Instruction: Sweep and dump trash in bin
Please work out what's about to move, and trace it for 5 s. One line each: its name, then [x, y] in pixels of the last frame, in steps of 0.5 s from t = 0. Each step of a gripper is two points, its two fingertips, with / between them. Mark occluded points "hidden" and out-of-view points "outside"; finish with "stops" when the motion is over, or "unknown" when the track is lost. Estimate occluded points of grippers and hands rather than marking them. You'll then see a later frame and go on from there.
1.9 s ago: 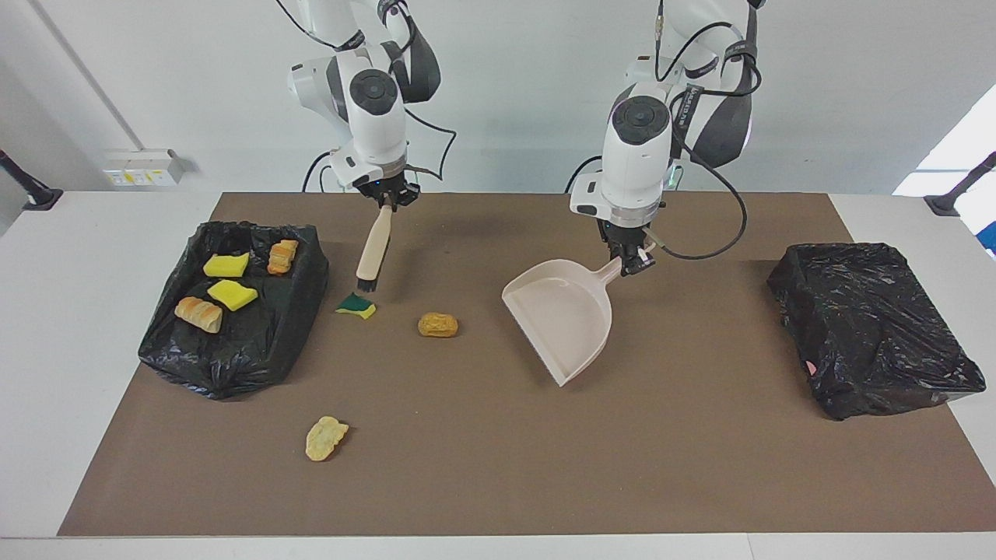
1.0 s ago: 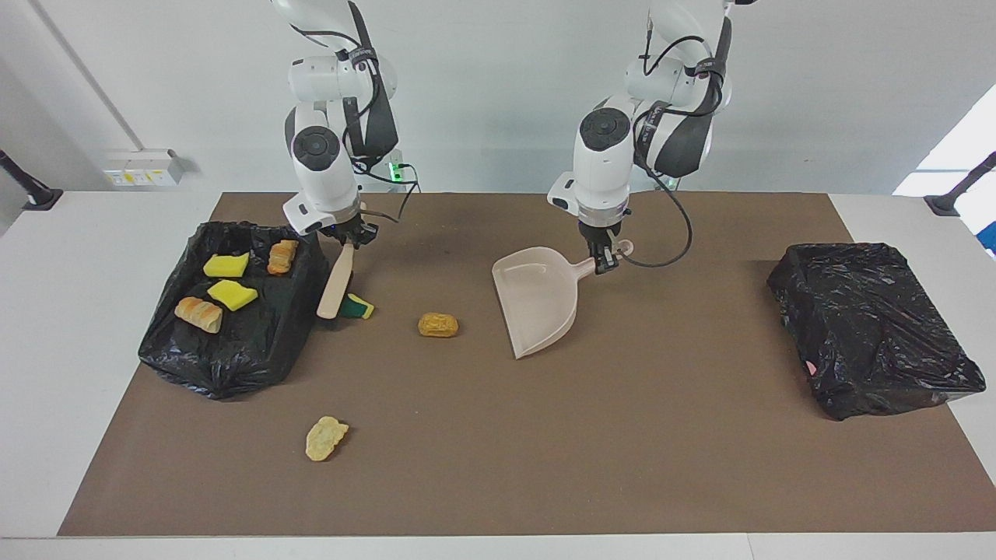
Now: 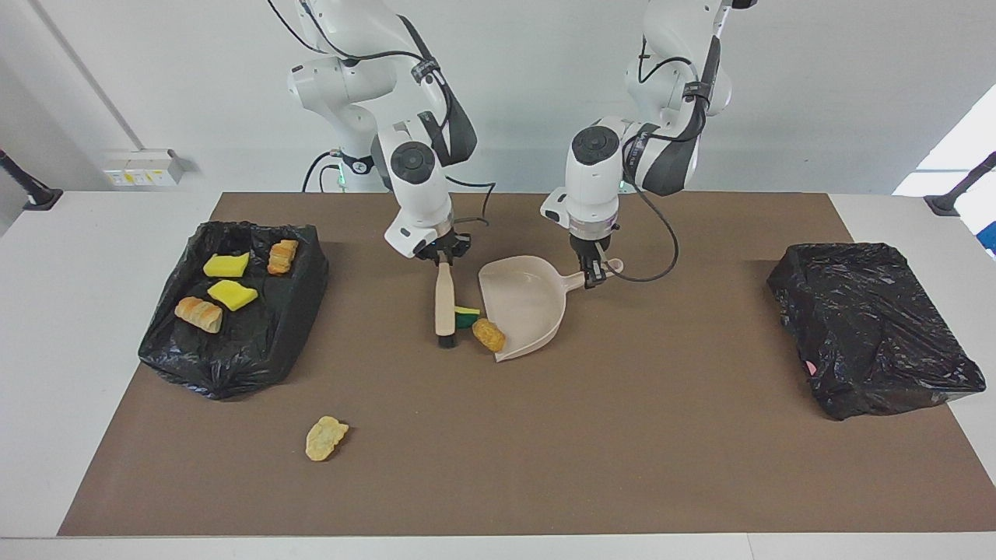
beige hand brush: [445, 302] [502, 280] [463, 281] [409, 303] [350, 353] [322, 396] [320, 415] [350, 403] [377, 374] [351, 377] [328, 405]
yellow and green sponge: [464, 317] [530, 292] [491, 295] [438, 320] [381, 373] [352, 411] [347, 422] [380, 407] [410, 385] [386, 392] [367, 413]
pale yellow bread slice: [325, 437] [325, 437] [325, 437] [325, 437] [325, 438] [325, 439] [324, 439] [343, 428] [359, 419] stops
robot's right gripper: [435, 264]/[446, 264] [493, 244]/[503, 242] [462, 232]/[473, 229] [397, 261]/[409, 260] [344, 306]/[358, 305] [312, 351]/[326, 351] [312, 370]/[325, 369] [345, 359]/[358, 358] [381, 319]/[393, 317] [332, 330]/[345, 327] [303, 362]/[317, 359]

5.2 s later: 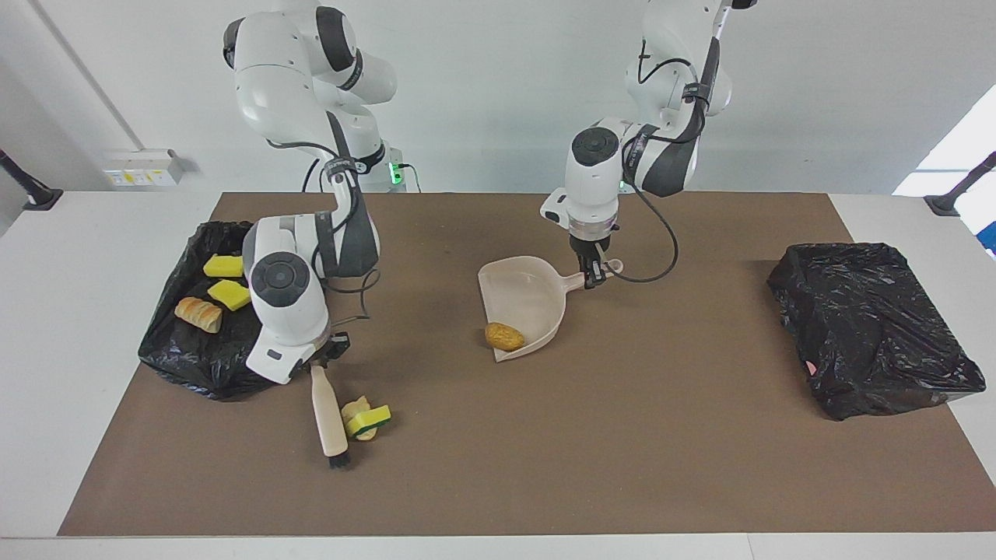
beige hand brush: [328, 415] [368, 401] [416, 373] [458, 342] [498, 314] [481, 304] [460, 288] [458, 303] [455, 310] [449, 310] [445, 298]
beige dustpan: [526, 302] [526, 302] [526, 305] [528, 308] [529, 310] [529, 310] [528, 306] [528, 302] [528, 301] [529, 300] [547, 294]
yellow and green sponge: [369, 420] [405, 403] [452, 372] [492, 342] [525, 318] [517, 317] [505, 330] [503, 330] [502, 327] [501, 325] [516, 318]
golden brown bread roll: [504, 336] [505, 337] [508, 340] [523, 339] [552, 319] [556, 316] [553, 315] [551, 312] [551, 311] [551, 311] [567, 306]
pale yellow bread slice: [359, 418] [392, 403] [438, 373] [478, 342] [514, 313] [511, 306] [508, 305] [510, 301] [510, 299] [510, 297] [523, 291]
robot's left gripper: [585, 276]/[589, 288] [585, 276]/[589, 288] [585, 275]/[590, 287] [584, 275]/[591, 286] [585, 275]/[591, 286] [586, 276]/[592, 287] [587, 276]/[592, 287] [588, 276]/[593, 288] [589, 277]/[593, 288] [589, 277]/[593, 289] [609, 275]/[611, 287]
robot's right gripper: [309, 368]/[322, 365] [349, 361]/[361, 356] [386, 336]/[397, 330] [433, 302]/[443, 297] [475, 276]/[485, 271] [463, 269]/[473, 265] [433, 241]/[444, 236] [434, 273]/[444, 269] [441, 273]/[451, 269] [441, 271]/[452, 270] [438, 258]/[449, 257]

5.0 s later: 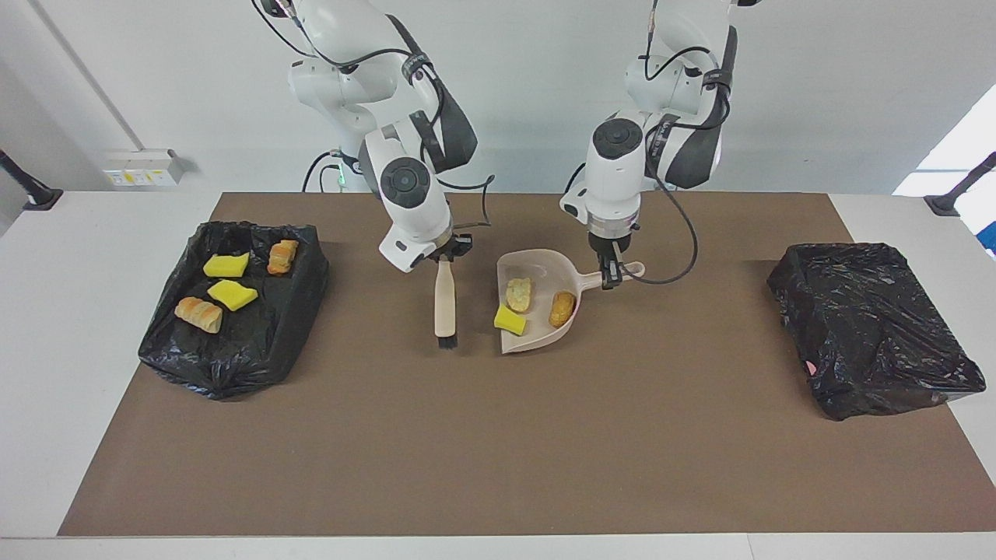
beige hand brush: [445, 300] [447, 270] [497, 249] [534, 241] [543, 242] stops
beige dustpan: [542, 297] [608, 264] [697, 235] [782, 219] [858, 233] [898, 257] [911, 269] [917, 284] [921, 300] [944, 286] [971, 270]
yellow and green sponge: [510, 320] [575, 288] [674, 263] [767, 248] [848, 262] [884, 289] [873, 308] [839, 320] [840, 320] [845, 325] [849, 329]
golden brown bread roll: [562, 308] [630, 278] [726, 249] [814, 233] [893, 245] [929, 269] [910, 289] [868, 314] [871, 323] [874, 326] [876, 330]
pale yellow bread slice: [518, 294] [583, 261] [675, 234] [762, 219] [838, 234] [874, 263] [868, 281] [849, 299] [853, 311] stops
robot's left gripper: [605, 276]/[607, 288] [682, 239]/[687, 253] [783, 202]/[791, 216] [861, 183]/[873, 196] [939, 202]/[953, 214] [994, 218]/outside outside outside outside outside outside
robot's right gripper: [439, 260]/[450, 259] [442, 229]/[453, 229] [498, 206]/[509, 206] [525, 209]/[536, 208] [532, 214]/[541, 213] [531, 214]/[547, 213] [514, 201]/[553, 200] [467, 189]/[510, 182] [391, 198]/[440, 187] [328, 198]/[381, 192] [250, 202]/[306, 204]

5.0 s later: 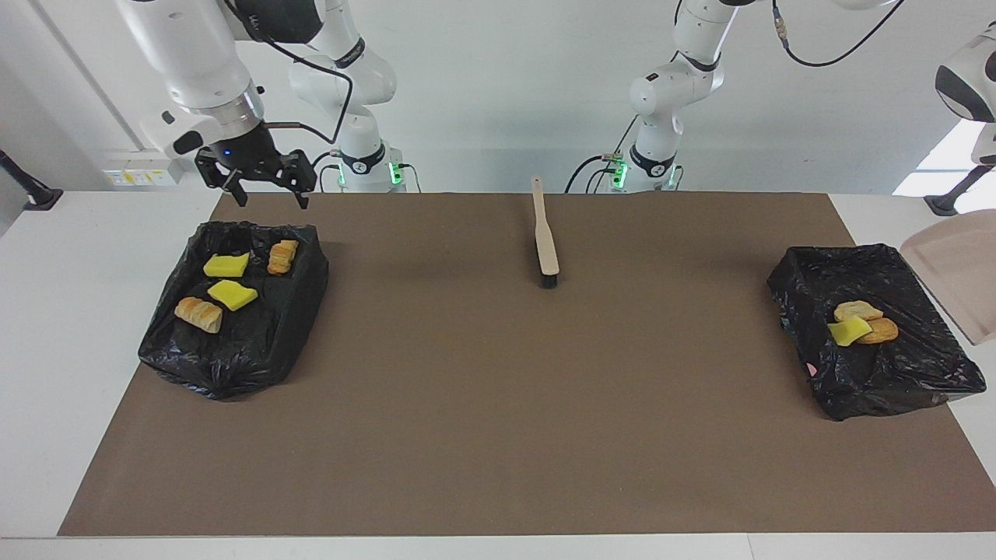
beige dustpan: [973, 269] [856, 284] [755, 317] [667, 338] [606, 361] [568, 375] [557, 381] stops
robot's left gripper: outside [939, 232]/[954, 244] [804, 256]/[820, 267] [681, 262]/[699, 267] [596, 292]/[612, 293] [551, 306]/[566, 306] [545, 316]/[568, 316] [549, 309]/[594, 309] [649, 239]/[699, 242] [744, 174]/[798, 183] [749, 155]/[805, 163]
robot's right gripper: [244, 202]/[301, 205] [213, 184]/[267, 193] [222, 175]/[274, 184] stops

